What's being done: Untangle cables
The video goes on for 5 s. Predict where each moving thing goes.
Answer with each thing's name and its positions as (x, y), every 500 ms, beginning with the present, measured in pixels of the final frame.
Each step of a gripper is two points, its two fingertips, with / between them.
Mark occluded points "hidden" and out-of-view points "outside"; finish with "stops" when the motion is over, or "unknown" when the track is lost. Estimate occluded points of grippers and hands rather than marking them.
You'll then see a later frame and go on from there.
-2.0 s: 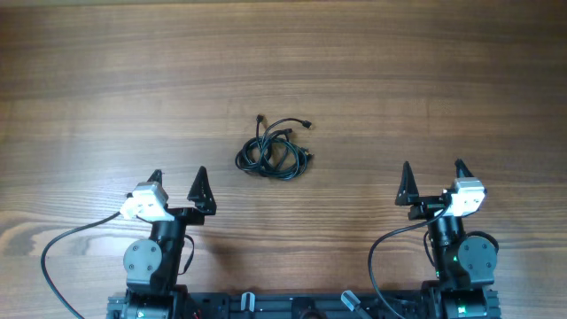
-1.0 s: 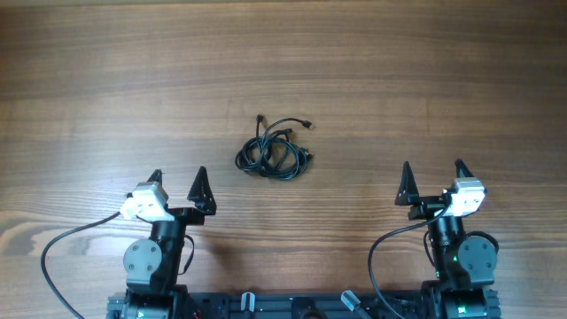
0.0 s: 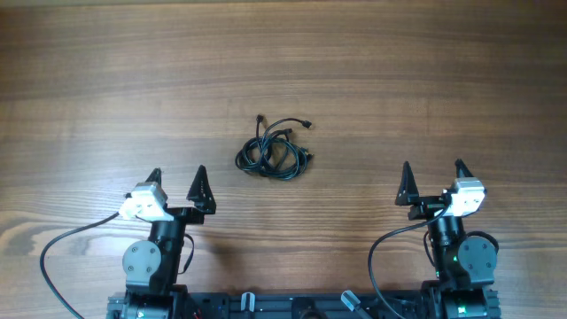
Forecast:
robot's left gripper: (159, 169)/(201, 166) (162, 173)/(204, 170) (146, 169)/(193, 166) (180, 143)/(225, 141) (221, 156)/(263, 159) (220, 155)/(262, 158) (208, 151)/(249, 148) (197, 149)/(238, 142) (194, 150)/(235, 141) (171, 149)/(214, 137) (163, 152)/(206, 138)
robot's right gripper: (406, 163)/(455, 161) (406, 163)/(455, 161) (406, 163)/(455, 161) (406, 163)/(455, 161) (406, 163)/(455, 161) (406, 163)/(455, 161) (400, 165)/(444, 161) (357, 130)/(381, 126) (279, 152)/(300, 155) (256, 163)/(281, 166) (251, 162)/(275, 164)

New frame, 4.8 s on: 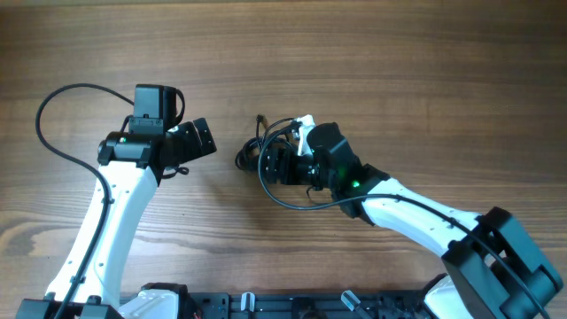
robot's left gripper: (163, 152)/(206, 138) (163, 152)/(206, 138) (163, 152)/(206, 138) (163, 152)/(206, 138) (163, 152)/(206, 138) (163, 153)/(206, 139) (163, 153)/(206, 139) (163, 153)/(206, 138) (163, 153)/(206, 138) (167, 157)/(209, 143) (172, 157)/(215, 146)
robot's right gripper: (252, 162)/(276, 163) (251, 160)/(272, 163) (247, 164)/(267, 166) (250, 162)/(268, 165) (251, 165)/(259, 166) (256, 162)/(261, 162) (251, 162)/(260, 162) (239, 164)/(254, 164) (241, 165)/(252, 165) (228, 160)/(258, 162) (247, 164)/(279, 172)

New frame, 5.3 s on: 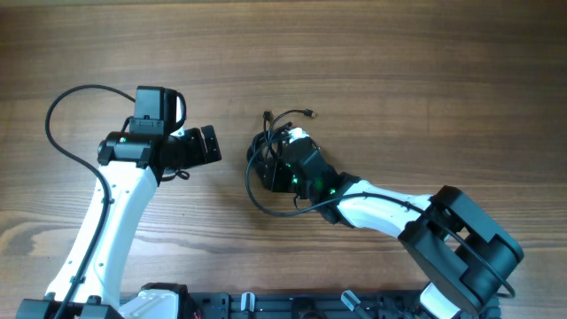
tangled black cables: (280, 147) (279, 149) (280, 144) (286, 146) (289, 147) (289, 147) (289, 147) (289, 147) (288, 147) (286, 147) (262, 143)
robot's left gripper: (172, 157)/(215, 146) (172, 157)/(215, 146) (173, 157)/(216, 146) (175, 157)/(218, 147) (203, 165)/(241, 168) (210, 162)/(245, 143) (211, 179)/(235, 143) (231, 176)/(250, 138) (253, 173)/(266, 149) (253, 157)/(255, 152) (223, 144)/(223, 144)
robot's right gripper: (258, 169)/(272, 170) (265, 168)/(266, 168) (253, 145)/(254, 145) (274, 149)/(275, 149) (277, 145)/(277, 145) (277, 145)/(277, 145) (276, 145)/(277, 145) (276, 144)/(276, 144) (275, 143)/(276, 143) (273, 145)/(274, 145) (269, 152)/(269, 152)

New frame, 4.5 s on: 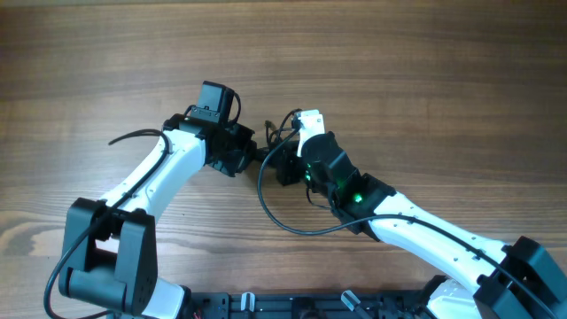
tangled black cables: (286, 147) (262, 143) (240, 133) (237, 149) (234, 151) (246, 153) (262, 156) (272, 156) (257, 147) (245, 140) (244, 137)
robot's left gripper: (253, 157)/(255, 152) (223, 144)/(223, 144) (201, 123)/(201, 123) (209, 125)/(209, 124) (210, 128)/(210, 128) (239, 133)/(240, 133) (247, 133)/(247, 133) (264, 138)/(264, 138) (230, 126)/(230, 126) (209, 120)/(209, 120) (211, 117)/(211, 117)
robot's right gripper: (273, 145)/(274, 145) (269, 152)/(269, 152) (270, 159)/(283, 156) (276, 154)/(296, 151) (252, 159)/(276, 155) (247, 160)/(266, 163) (264, 150)/(280, 160) (274, 152)/(278, 155) (277, 156)/(278, 156) (282, 161)/(282, 161) (273, 147)/(274, 147)

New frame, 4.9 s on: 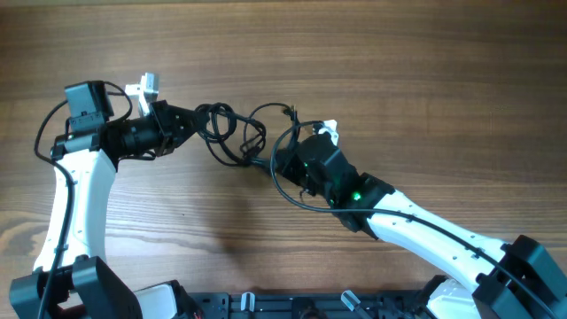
tangled black cables: (241, 136) (255, 139) (256, 140) (244, 141) (242, 144) (240, 146) (238, 151) (239, 158) (239, 166) (246, 168) (245, 173)
robot's left gripper: (207, 117)/(207, 117) (241, 126)/(241, 126) (230, 122)/(230, 122) (197, 126)/(197, 126) (188, 134)/(188, 134) (216, 130)/(216, 130) (220, 132)/(220, 132) (219, 141)/(219, 141) (223, 151)/(223, 151) (231, 155)/(231, 155) (237, 156)/(237, 156)
robot's right gripper: (277, 153)/(277, 153) (276, 144)/(276, 144) (290, 159)/(291, 160) (291, 162)/(292, 162) (256, 150)/(289, 158) (229, 165)/(257, 151) (229, 166)/(257, 150) (231, 163)/(260, 143) (241, 163)/(262, 127) (237, 169)/(244, 138) (244, 162)/(246, 146)

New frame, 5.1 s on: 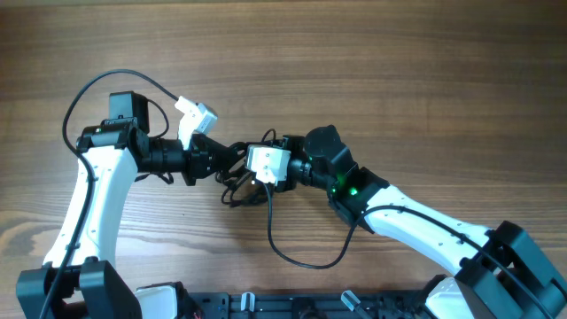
tangled black cables: (245, 174) (239, 173) (236, 168) (233, 163) (231, 160) (230, 157) (222, 162) (215, 158) (225, 147) (230, 140) (236, 132)
robot's left gripper: (237, 155)/(237, 155) (238, 147)/(239, 147) (220, 130)/(220, 130) (207, 126)/(207, 126) (192, 132)/(192, 132) (187, 134)/(187, 134) (185, 135)/(185, 134) (186, 132)/(186, 132) (215, 127)/(215, 127) (226, 118)/(226, 118) (221, 124)/(221, 124)
robot's right gripper: (245, 160)/(247, 146) (251, 156)/(252, 154) (249, 166)/(250, 165) (253, 159)/(254, 158) (262, 149)/(263, 148) (265, 148)/(266, 149) (269, 148)/(275, 150) (258, 144)/(290, 143) (238, 153)/(266, 135) (227, 166)/(249, 141) (235, 166)/(261, 143)

